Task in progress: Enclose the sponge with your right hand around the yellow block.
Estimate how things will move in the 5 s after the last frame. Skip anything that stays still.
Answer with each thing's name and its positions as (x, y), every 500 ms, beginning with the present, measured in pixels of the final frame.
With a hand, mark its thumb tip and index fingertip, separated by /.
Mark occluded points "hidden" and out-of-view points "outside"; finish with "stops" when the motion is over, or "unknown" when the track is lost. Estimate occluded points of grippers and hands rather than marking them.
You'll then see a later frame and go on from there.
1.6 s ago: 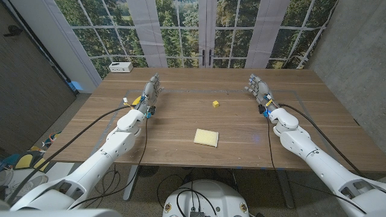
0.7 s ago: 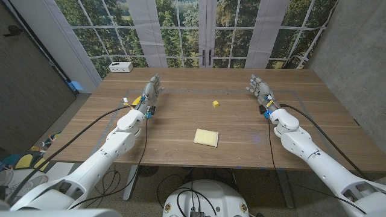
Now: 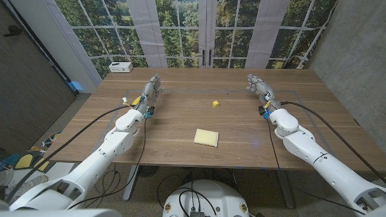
right robot hand: (247, 88)/(249, 75) (241, 84)/(244, 76) (236, 82)/(241, 77) (231, 85)/(237, 78) (226, 89)/(233, 80) (224, 94)/(229, 83) (220, 99)/(226, 86) (215, 103)/(223, 90) (214, 109)/(221, 97) (210, 115)/(218, 103) (203, 120)/(213, 109)

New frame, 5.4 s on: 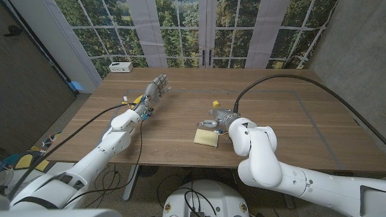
pale yellow sponge: (206, 137) (206, 137) (206, 137) (206, 137) (206, 137) (206, 137) hidden (207, 137) (210, 136) (215, 134) (217, 131)
right robot hand: (198, 124)/(209, 113) (196, 122)/(209, 109) (196, 126)/(210, 115) (196, 129)/(210, 120) (193, 130)/(207, 122) (191, 131)/(204, 124) (189, 133)/(201, 127) (193, 134)/(200, 129) (196, 134)/(202, 128) (202, 132)/(207, 127) (204, 131)/(209, 123)

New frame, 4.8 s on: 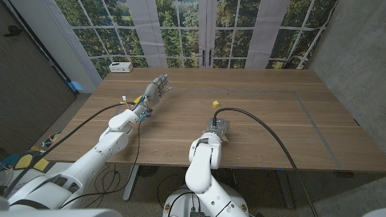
pale yellow sponge: (216, 133) (218, 128) (217, 117) (216, 105) (214, 95) (214, 91) (214, 89) (214, 91) (213, 93) (214, 96) (216, 99)
right robot hand: (203, 132)/(208, 125) (205, 128)/(210, 120) (204, 118)/(210, 109) (202, 108)/(209, 98) (201, 99)/(208, 89) (201, 95)/(208, 85) (202, 92)/(208, 83) (202, 93)/(207, 85) (202, 96)/(207, 87) (203, 99)/(208, 91) (205, 102)/(210, 94)

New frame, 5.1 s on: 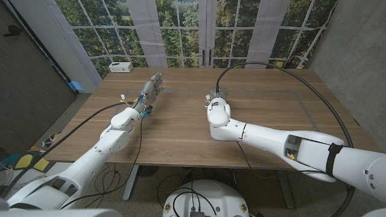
left robot hand: (165, 87)/(159, 72) (166, 86)/(160, 71) (167, 85)/(161, 71) (168, 84)/(162, 71) (169, 84)/(163, 70) (169, 84)/(163, 70) stops
right robot hand: (205, 102)/(210, 94) (205, 104)/(212, 95) (206, 104)/(214, 94) (205, 100)/(215, 90) (204, 95)/(216, 86) (206, 94)/(219, 86) (209, 97)/(222, 89) (211, 100)/(224, 93) stops

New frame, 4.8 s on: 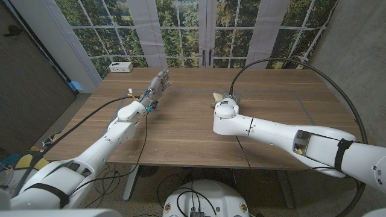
right robot hand: (212, 105)/(225, 96) (210, 98)/(223, 92) (209, 93)/(222, 89) (213, 92)/(225, 88) (213, 94)/(226, 90) (213, 98)/(226, 93) (213, 96)/(226, 92) (212, 94)/(226, 91) (213, 97)/(226, 93) (214, 100)/(226, 94) (214, 101)/(227, 95)

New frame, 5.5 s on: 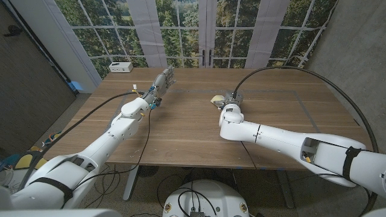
pale yellow sponge: (221, 101) (221, 101) (224, 100) (226, 100) (227, 99) (228, 96) (229, 94) (229, 93) (229, 92) stops
right robot hand: (213, 102)/(226, 96) (214, 104)/(223, 95) (218, 104)/(224, 95) (220, 104)/(225, 95) (221, 102)/(227, 94) (222, 99)/(229, 92) (222, 96)/(231, 90) (223, 93)/(232, 89) (223, 92)/(233, 88) stops

